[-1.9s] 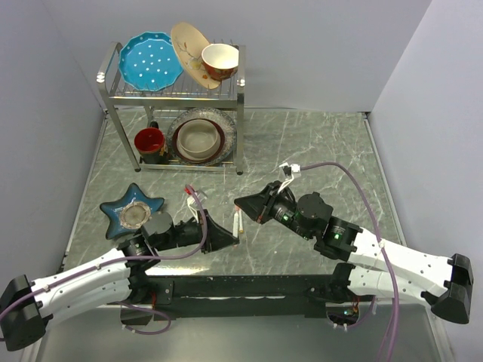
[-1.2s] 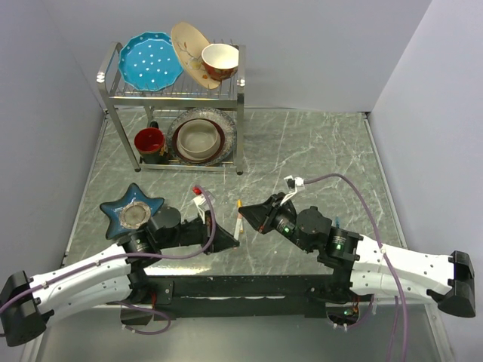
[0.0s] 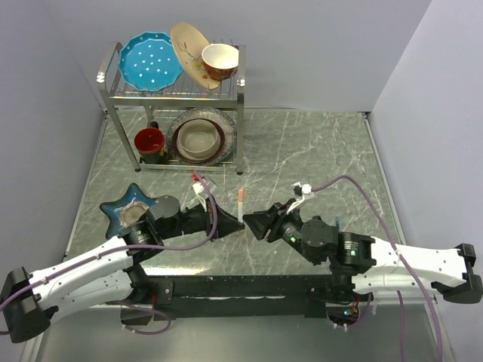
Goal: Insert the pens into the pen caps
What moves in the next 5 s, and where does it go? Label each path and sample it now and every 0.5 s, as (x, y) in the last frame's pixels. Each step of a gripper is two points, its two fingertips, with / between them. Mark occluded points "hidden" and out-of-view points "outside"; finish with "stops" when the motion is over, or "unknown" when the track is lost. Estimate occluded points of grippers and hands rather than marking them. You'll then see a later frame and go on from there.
white pen: (241, 209) (238, 213) (235, 214) (232, 216) (231, 219) (228, 225) (227, 228) (230, 228) (230, 227) (228, 225) (226, 221)
pink pen cap: (241, 195) (237, 200) (235, 202) (233, 203) (232, 206) (230, 213) (229, 216) (231, 216) (232, 215) (232, 213) (230, 208)
robot's left gripper: (243, 224)/(243, 225) (241, 228)/(241, 228) (239, 231)/(239, 232) (240, 229)/(241, 236) (239, 235)/(239, 236) (237, 242)/(237, 244) (236, 246)/(235, 248) (237, 246)/(237, 248) (237, 241)/(237, 243) (234, 241)/(234, 243) (230, 236)/(230, 238)
robot's right gripper: (244, 215)/(254, 212) (236, 214)/(248, 208) (233, 215)/(233, 215) (228, 218)/(228, 217) (224, 228)/(234, 215) (224, 220)/(236, 206) (224, 216)/(231, 207) (225, 215)/(227, 213) (226, 215)/(227, 214) (224, 216)/(225, 214) (222, 210)/(224, 209)

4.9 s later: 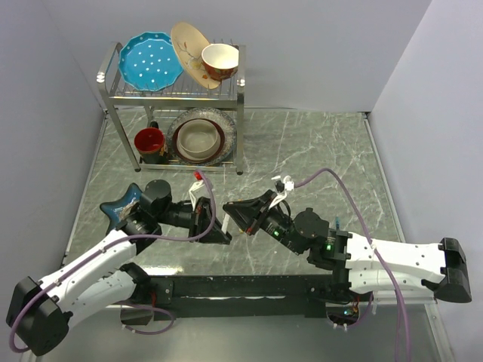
white pen: (226, 221) (226, 218) (220, 218) (218, 204) (210, 188) (220, 213) (228, 222) (236, 225) (232, 225) stops
pink pen cap: (229, 208) (230, 205) (224, 205) (221, 192) (209, 175) (220, 202) (227, 209) (234, 213) (230, 213) stops
robot's left gripper: (230, 237)/(230, 238) (229, 233)/(229, 234) (224, 234)/(223, 235) (220, 211)/(220, 212) (218, 206)/(220, 206) (221, 230)/(223, 229) (224, 231)/(229, 230) (218, 218)/(238, 217) (201, 198)/(224, 204) (192, 205)/(215, 213) (192, 207)/(213, 217)
robot's right gripper: (222, 210)/(223, 209) (223, 207)/(224, 206) (215, 209)/(216, 208) (219, 233)/(227, 228) (244, 238)/(259, 230) (254, 238)/(269, 231) (260, 237)/(276, 231) (270, 215)/(288, 214) (307, 188)/(324, 198) (342, 196)/(356, 210) (341, 184)/(354, 189)

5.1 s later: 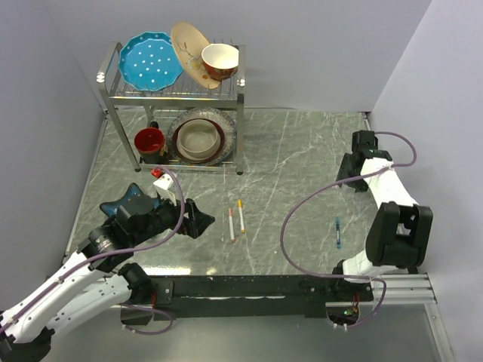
blue pen: (338, 232) (337, 232) (336, 232) (318, 220) (282, 213) (255, 211) (241, 215) (236, 213) (237, 208) (237, 203) (238, 199)
robot's left gripper: (192, 207)/(214, 218) (193, 208)/(215, 219) (193, 208)/(214, 219) (191, 207)/(213, 217) (191, 207)/(213, 216) (213, 206)/(230, 214) (231, 204)/(242, 212) (244, 212)/(244, 212) (242, 205)/(242, 205) (240, 200)/(240, 200) (225, 192)/(240, 195)
robot's right gripper: (342, 186)/(356, 191) (333, 216)/(345, 217) (333, 217)/(336, 217) (323, 210)/(323, 210) (277, 197)/(277, 197) (250, 192)/(250, 192) (240, 192)/(240, 192) (237, 196)/(238, 195) (246, 212)/(250, 202) (234, 219)/(237, 213) (235, 212)/(235, 212)

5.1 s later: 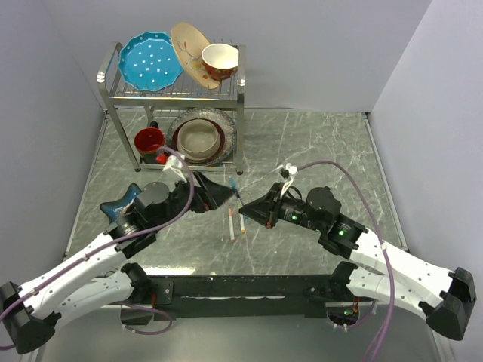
blue pen: (239, 198) (266, 195) (297, 199) (310, 201) (311, 201) (311, 201) (307, 199) (272, 210) (247, 215) (233, 216) (228, 214)
robot's left gripper: (217, 191)/(233, 188) (188, 182)/(214, 182) (188, 197)/(203, 214) (185, 207)/(193, 221) (187, 211)/(194, 223) (191, 215)/(193, 218) (199, 210)/(201, 212) (221, 183)/(223, 185) (219, 180)/(219, 181) (212, 179)/(213, 180) (213, 182)/(213, 183)
robot's right gripper: (241, 208)/(241, 208) (263, 205)/(263, 205) (294, 208)/(294, 208) (304, 210)/(304, 210) (305, 209)/(305, 209) (305, 210)/(305, 210) (301, 209)/(301, 209) (266, 221)/(266, 221) (245, 229)/(245, 229) (232, 226)/(232, 226) (229, 223)/(229, 223)

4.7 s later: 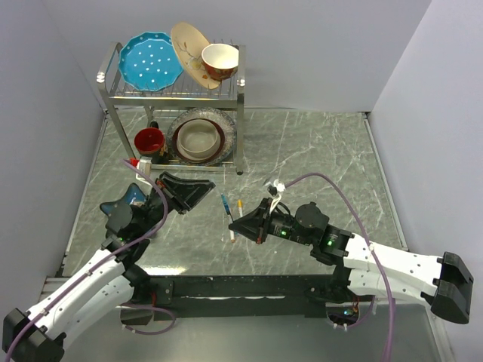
blue pen: (229, 214) (227, 214) (226, 215) (226, 214) (226, 214) (225, 212) (226, 212) (228, 211) (229, 212) (231, 206) (234, 202)
robot's left gripper: (213, 181)/(213, 182) (214, 182)/(214, 183) (214, 181)/(214, 182) (213, 181)/(214, 182) (212, 182)/(213, 183) (215, 185)/(215, 186) (215, 186)/(220, 193) (218, 176)/(223, 186) (228, 189)/(228, 190) (224, 182)/(224, 182) (223, 180)/(223, 180)
robot's right gripper: (230, 224)/(230, 224) (228, 223)/(228, 223) (227, 226)/(227, 226) (227, 225)/(227, 225) (227, 223)/(227, 223) (225, 221)/(225, 221) (227, 218)/(227, 218) (229, 220)/(229, 220) (230, 223)/(230, 223) (234, 210)/(234, 210) (236, 207)/(236, 207)

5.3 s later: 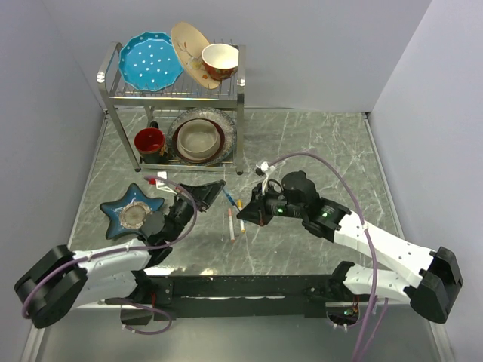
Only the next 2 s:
blue pen: (235, 204) (241, 220) (222, 221) (214, 227) (212, 230)
robot's left gripper: (225, 184)/(225, 183) (236, 196)/(237, 196) (218, 192)/(219, 192) (212, 208)/(213, 208) (204, 207)/(220, 204)
robot's right gripper: (238, 212)/(238, 212) (240, 224)/(245, 215) (258, 223)/(267, 213) (265, 218)/(278, 213) (268, 214)/(281, 211)

